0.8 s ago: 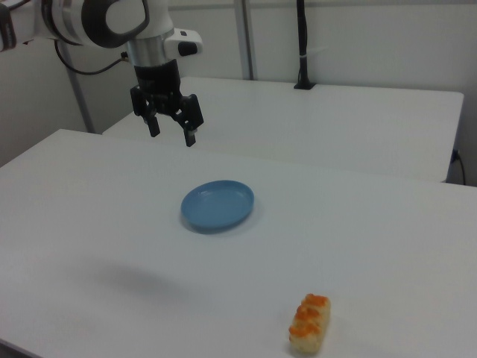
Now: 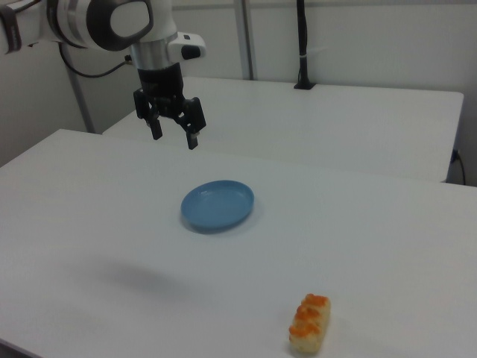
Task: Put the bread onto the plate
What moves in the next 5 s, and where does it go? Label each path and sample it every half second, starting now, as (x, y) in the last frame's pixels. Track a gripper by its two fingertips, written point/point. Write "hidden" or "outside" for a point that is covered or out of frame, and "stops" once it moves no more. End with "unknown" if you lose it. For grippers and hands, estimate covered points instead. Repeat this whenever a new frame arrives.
bread with orange topping: (310, 323) (310, 323) (310, 323) (310, 323) (310, 323) (310, 323) (310, 323) (310, 323) (310, 323) (309, 321) (292, 297)
gripper: (192, 148)/(160, 140) (189, 148)/(156, 140) (193, 147)/(160, 140) (192, 143)/(159, 137) (184, 139)/(150, 133) (186, 143)/(152, 137) (237, 173)/(196, 167) (299, 263)/(254, 253) (332, 308)/(289, 297) (341, 329)/(299, 318) (308, 300)/(297, 297)

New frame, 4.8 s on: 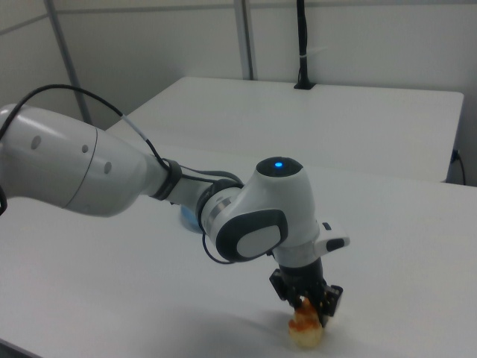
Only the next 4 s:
bread with orange topping: (308, 320) (273, 268) (238, 216) (213, 187) (209, 194) (211, 197) (213, 200) stops
gripper: (328, 327)/(302, 319) (292, 251)/(284, 248) (244, 190)/(240, 188) (215, 190)/(212, 188) (213, 199)/(210, 198) (221, 207)/(211, 201) (229, 186)/(210, 174) (219, 136)/(200, 122) (182, 123)/(153, 110)

